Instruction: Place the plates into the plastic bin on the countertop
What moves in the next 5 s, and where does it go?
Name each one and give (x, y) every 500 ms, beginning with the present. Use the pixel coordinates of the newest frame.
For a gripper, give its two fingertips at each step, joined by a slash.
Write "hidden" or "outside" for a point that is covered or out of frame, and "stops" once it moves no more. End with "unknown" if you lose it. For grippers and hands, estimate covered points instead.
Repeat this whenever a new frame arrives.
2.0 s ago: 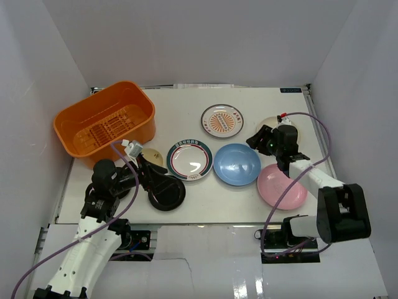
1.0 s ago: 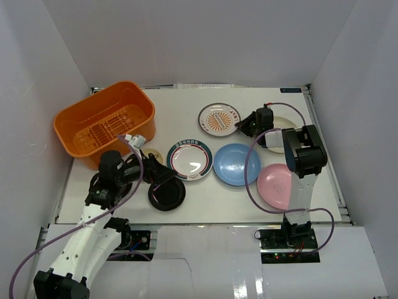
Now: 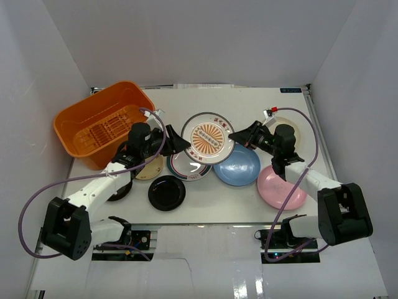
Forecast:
white plate with orange sunburst: (208, 138) (204, 135) (134, 93) (124, 114) (123, 126) stops
white plate with green rim: (190, 160) (190, 160) (190, 160) (190, 160) (190, 160) (190, 160) (188, 160) (190, 144) (189, 153) (186, 141) (122, 92)
robot's left gripper: (184, 145)/(190, 144) (185, 137)/(185, 137) (114, 107)/(114, 107) (106, 128)/(106, 128) (103, 135)/(111, 124) (96, 120)/(109, 106) (146, 141)/(160, 135) (151, 160)/(164, 154) (167, 156)/(172, 153) (171, 142)/(171, 142) (108, 101)/(108, 101)
robot's right gripper: (229, 135)/(229, 135) (226, 139)/(231, 141) (230, 152)/(237, 152) (226, 158)/(234, 157) (211, 138)/(218, 137) (201, 145)/(209, 143) (201, 148)/(201, 148) (207, 129)/(207, 129) (206, 140)/(206, 140) (205, 143)/(212, 142) (216, 164)/(224, 161)

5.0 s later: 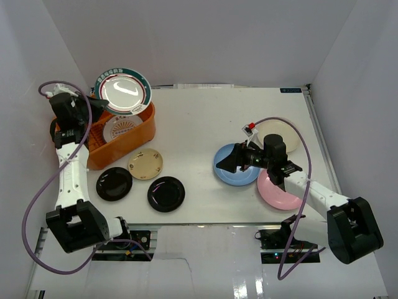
white plate with green rim: (123, 92) (116, 116) (119, 128) (122, 128) stops
blue plate: (237, 164) (237, 164) (237, 164) (237, 164) (237, 164) (237, 164) (237, 164) (232, 153) (171, 107) (112, 113) (119, 127)
cream plate: (279, 135) (279, 135) (279, 135) (279, 135) (279, 135) (279, 135) (276, 133) (276, 116) (261, 100) (204, 128) (192, 140)
robot's left gripper: (108, 101)/(108, 101) (101, 123)/(101, 123) (100, 137)/(108, 125) (95, 133)/(107, 118) (156, 139)/(170, 134) (201, 164)/(216, 164) (211, 162)/(221, 162) (218, 154)/(218, 154) (131, 97)/(131, 97) (96, 127)/(96, 127) (94, 132)/(104, 119)
robot's right gripper: (216, 164)/(224, 161) (211, 176)/(219, 171) (208, 177)/(217, 172) (206, 179)/(213, 177) (260, 136)/(265, 138) (294, 147)/(302, 156) (289, 145)/(292, 148) (286, 139)/(286, 139) (286, 101)/(286, 101) (224, 124)/(224, 124) (215, 132)/(215, 132)

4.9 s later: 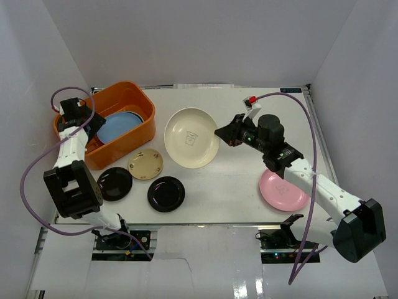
cream plate: (192, 138) (191, 148) (189, 151) (177, 119) (123, 106) (112, 122) (119, 125) stops
pink plate: (284, 188) (284, 188) (284, 188) (284, 188) (284, 188) (284, 188) (262, 173) (229, 158) (229, 158) (224, 151) (187, 112)
robot's left gripper: (94, 134)/(103, 122) (135, 123)/(147, 117) (169, 146)/(174, 145) (161, 125)/(161, 125) (98, 113)/(98, 112) (96, 129)/(97, 128) (93, 134)/(105, 118) (138, 132)/(154, 125) (193, 167)/(208, 165) (207, 157)/(207, 157) (161, 106)/(161, 106)
robot's right gripper: (216, 131)/(216, 131) (214, 139)/(214, 139) (211, 143)/(211, 143) (214, 142)/(227, 138) (252, 176)/(262, 176) (254, 179)/(264, 180) (246, 173)/(247, 173) (203, 168)/(213, 165) (242, 160)/(244, 159) (243, 175)/(246, 175) (234, 177)/(240, 175)

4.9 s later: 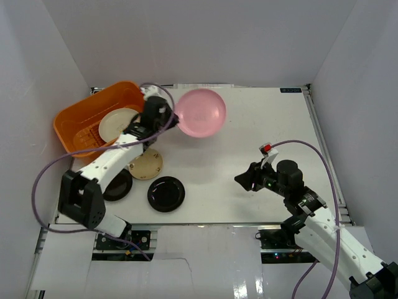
pink plate: (200, 113) (113, 110) (117, 122) (120, 125) stops
small black plate: (166, 194) (166, 194) (166, 194) (166, 194) (175, 191) (175, 178) (168, 167) (123, 127) (112, 122) (115, 126) (117, 126)
small tan patterned plate: (146, 164) (146, 164) (146, 164) (146, 164) (146, 164) (146, 164) (146, 164) (146, 164) (146, 164) (151, 168) (168, 168)
robot's left gripper: (177, 117)/(177, 117) (91, 121)/(91, 121) (91, 135)/(97, 127) (119, 134)/(131, 125) (140, 167)/(151, 161) (158, 176)/(166, 172) (160, 168)/(160, 168) (116, 117)/(116, 117) (97, 128)/(98, 126) (93, 132)/(104, 116) (124, 139)/(137, 131)
robot's right gripper: (235, 178)/(240, 175) (221, 188)/(228, 184) (198, 190)/(209, 185) (181, 187)/(188, 185) (184, 189)/(184, 189) (190, 169)/(190, 169) (187, 167)/(194, 165) (189, 172)/(197, 170) (161, 166)/(170, 165) (161, 162)/(161, 162) (184, 164)/(184, 164)

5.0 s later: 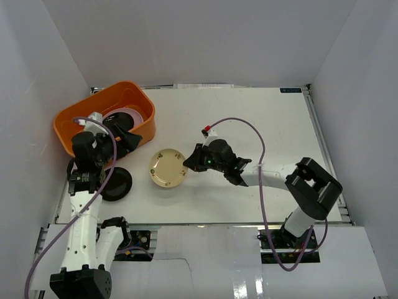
small tan patterned plate: (169, 168) (167, 166) (161, 143) (132, 119) (113, 122) (116, 124) stops
small black plate: (114, 184) (114, 184) (114, 184) (114, 184) (114, 184) (114, 184) (114, 184) (121, 188) (168, 169) (179, 167) (174, 143)
robot's left gripper: (128, 143)/(141, 136) (148, 163)/(153, 161) (149, 147)/(149, 147) (103, 110)/(103, 110) (100, 126)/(101, 124) (97, 133)/(109, 118) (130, 137)/(144, 130) (134, 141)/(148, 136) (145, 152)/(157, 149) (166, 169)/(167, 169) (163, 133)/(163, 133)
robot's right gripper: (184, 163)/(184, 163) (182, 159)/(182, 159) (178, 158)/(186, 156) (188, 168)/(196, 165) (177, 184)/(186, 180) (151, 181)/(161, 179) (129, 178)/(136, 178) (136, 182)/(136, 182) (191, 163)/(191, 163) (194, 162)/(194, 162) (206, 166)/(216, 161)

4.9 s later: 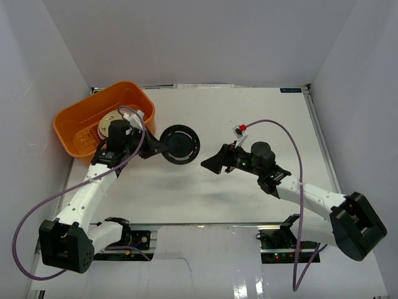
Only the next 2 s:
small black plate: (180, 145) (143, 132) (112, 121) (117, 123) (117, 123)
robot's left gripper: (167, 148)/(167, 148) (108, 116)/(108, 116) (101, 128)/(106, 121) (96, 120)/(109, 106) (129, 139)/(146, 138)
robot's right gripper: (201, 163)/(210, 159) (214, 180)/(225, 175) (216, 183)/(227, 178) (218, 175)/(231, 170) (247, 138)/(267, 134)

